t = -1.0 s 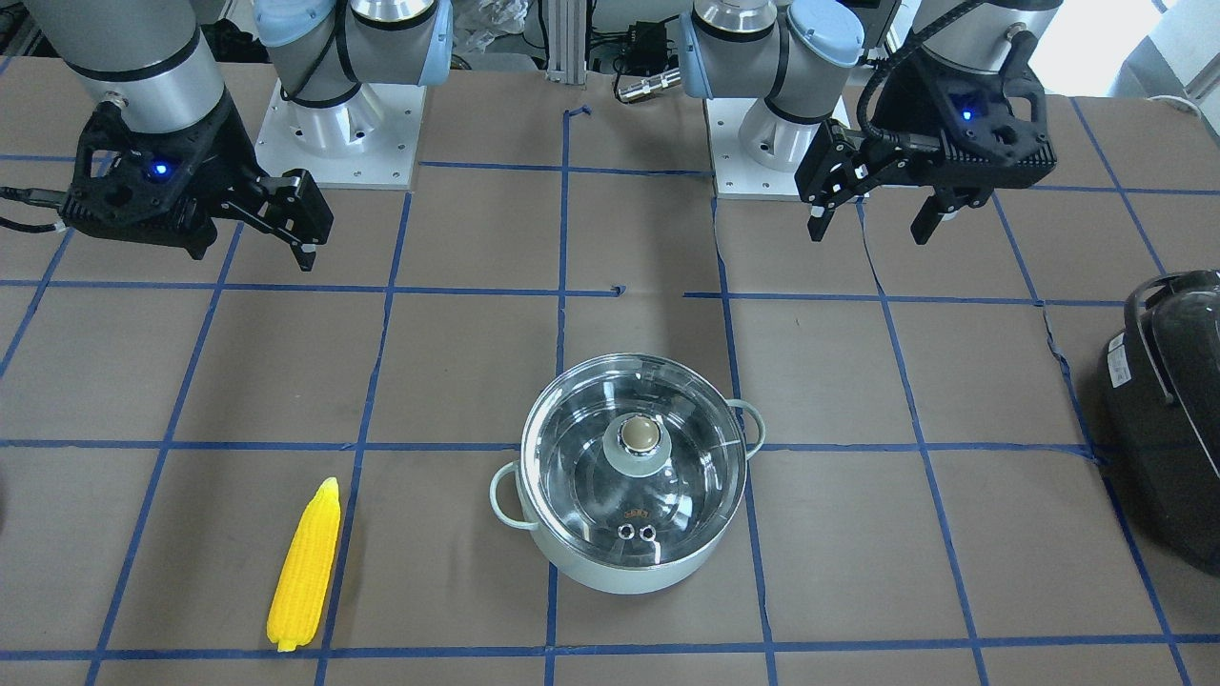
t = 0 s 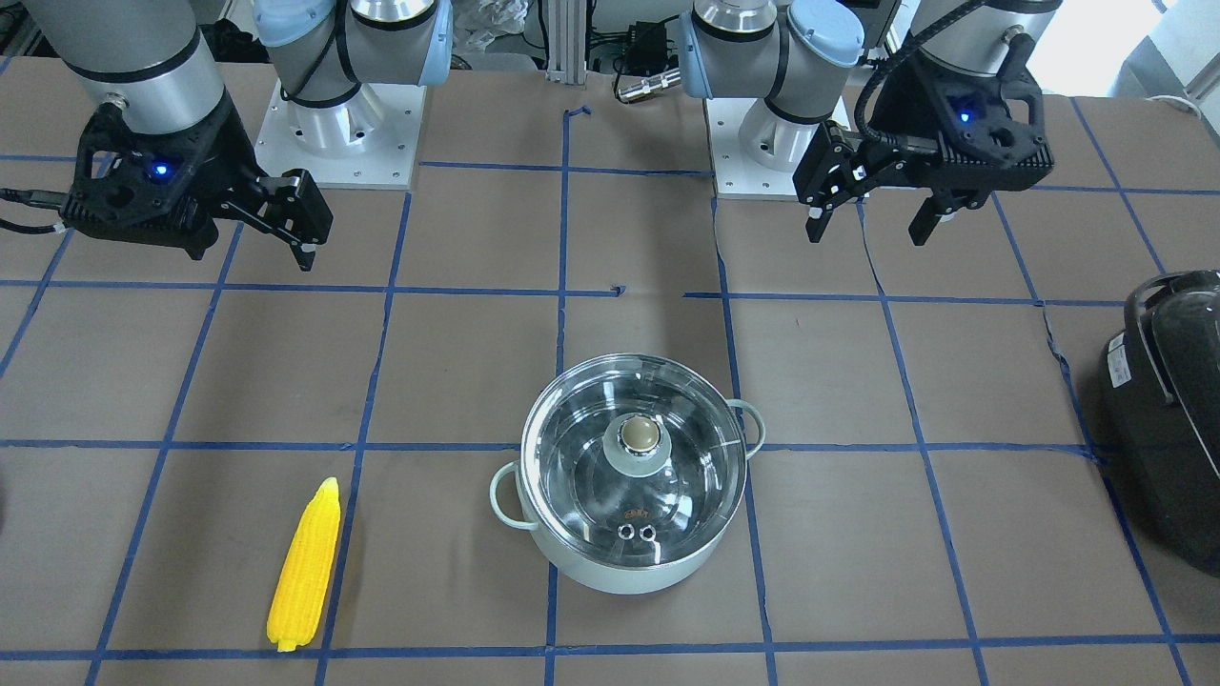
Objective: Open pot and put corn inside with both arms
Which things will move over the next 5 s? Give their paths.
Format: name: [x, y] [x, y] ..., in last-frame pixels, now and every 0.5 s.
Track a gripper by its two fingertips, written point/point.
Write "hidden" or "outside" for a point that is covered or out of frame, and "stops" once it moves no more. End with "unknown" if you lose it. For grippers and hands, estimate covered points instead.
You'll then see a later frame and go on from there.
robot's left gripper: [907, 242]/[813, 240] [908, 239]/[813, 236] [907, 238]/[812, 235] [890, 250]/[796, 247] [883, 253]/[787, 252] [850, 338]/[752, 334] [738, 430]/[643, 426] [710, 437]/[624, 438] [687, 435]/[605, 438] [673, 437]/[602, 441] [662, 442]/[618, 443]
robot's right gripper: [307, 264]/[207, 255] [307, 265]/[207, 255] [308, 265]/[208, 255] [300, 267]/[201, 256] [297, 283]/[198, 271] [294, 361]/[196, 349] [308, 488]/[214, 479] [324, 552]/[239, 544] [326, 573]/[247, 563] [342, 577]/[268, 569] [328, 582]/[292, 578]

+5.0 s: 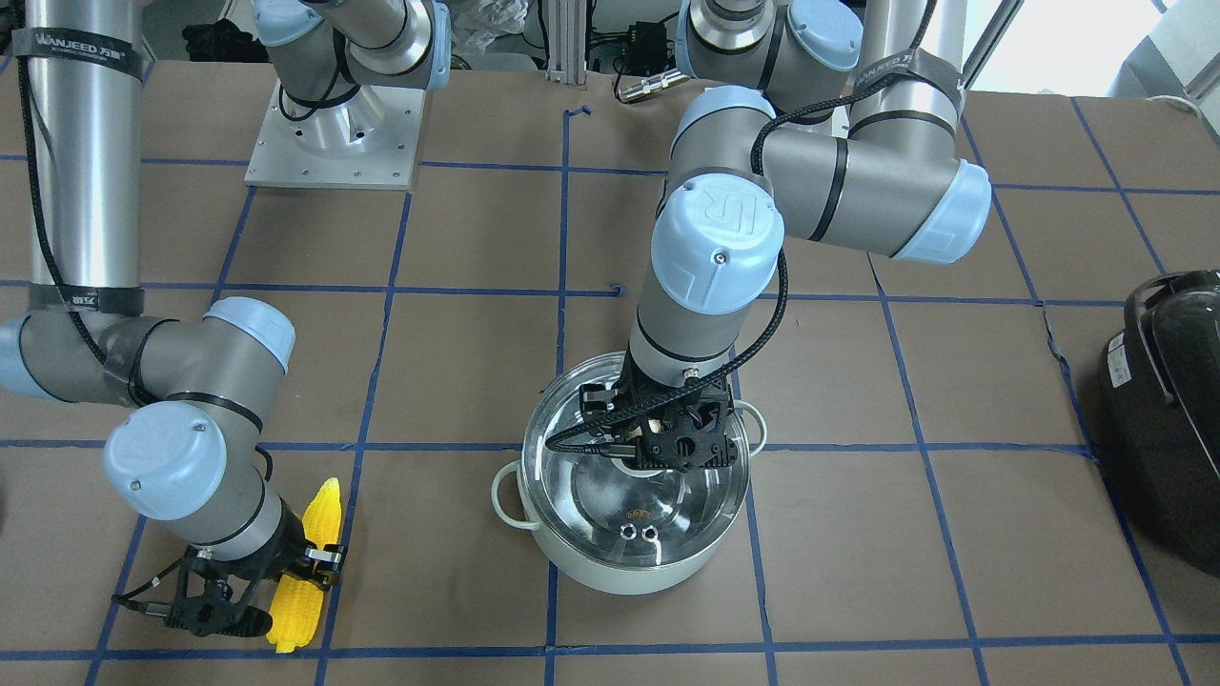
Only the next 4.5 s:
yellow corn cob: [305, 566] [374, 529] [442, 491] [524, 469] [619, 461] [635, 461] [635, 467] [636, 474] [632, 478] [627, 478]
glass pot lid: [635, 455] [757, 453] [879, 451] [941, 456] [943, 469] [939, 471] stops
robot's left gripper: [662, 442]/[618, 443] [747, 427]/[700, 427] [907, 422]/[863, 423] [974, 445]/[937, 447] [966, 459]/[931, 459] [967, 460]/[933, 461] [965, 461]/[930, 462] [992, 456]/[925, 463] [943, 414]/[864, 419] [879, 318]/[790, 319]
robot's right gripper: [328, 582]/[292, 578] [305, 581]/[275, 578] [409, 510]/[375, 505] [569, 470]/[534, 466] [646, 470]/[615, 467] [652, 465]/[617, 462] [680, 465]/[600, 459] [619, 444]/[530, 433] [441, 381]/[345, 366] [324, 282]/[227, 272]

